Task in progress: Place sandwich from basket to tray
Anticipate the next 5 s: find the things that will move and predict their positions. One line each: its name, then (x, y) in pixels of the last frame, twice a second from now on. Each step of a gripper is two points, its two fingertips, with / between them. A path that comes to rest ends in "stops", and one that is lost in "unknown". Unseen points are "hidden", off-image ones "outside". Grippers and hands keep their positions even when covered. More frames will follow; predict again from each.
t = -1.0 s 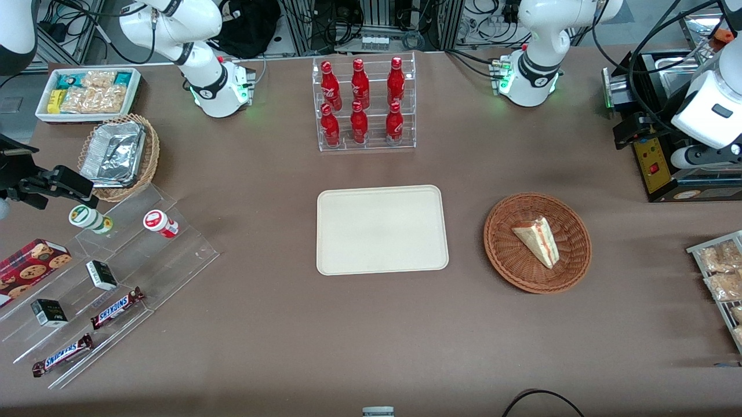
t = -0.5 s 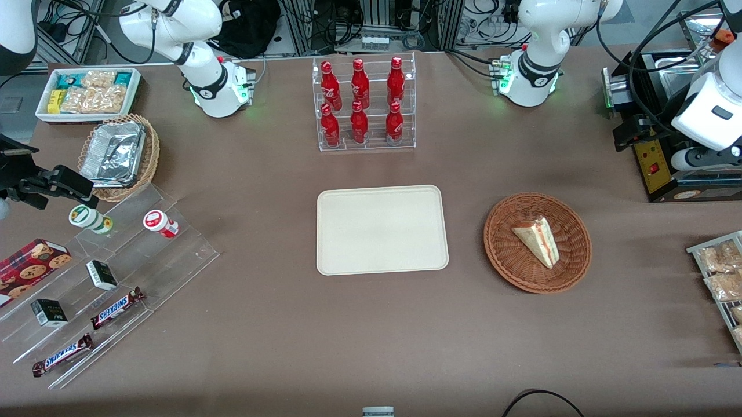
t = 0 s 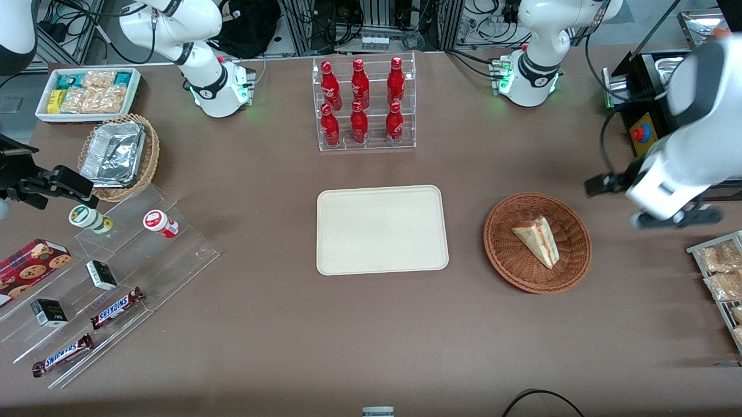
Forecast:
triangular sandwich: (537, 241) (537, 241) (537, 241) (537, 241) (520, 239) (493, 237) (465, 234) (406, 229) (382, 226) stops
gripper: (592, 191)/(636, 187) (552, 231)/(586, 222) (534, 235)/(560, 218) (523, 234)/(548, 217) (526, 237)/(541, 226) (542, 229)/(546, 226) (480, 220)/(486, 218) (400, 211)/(405, 211) (378, 211)/(383, 211) (377, 213)/(387, 212) (365, 214)/(396, 209)

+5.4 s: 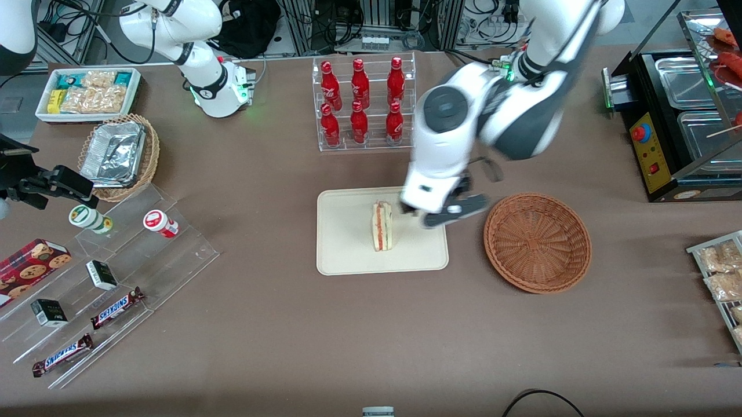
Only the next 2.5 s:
gripper: (416, 213)/(452, 200) (512, 186)/(554, 172) (598, 148)/(647, 140) (618, 128)/(668, 126) (622, 157)/(673, 152) (622, 154)/(673, 149)

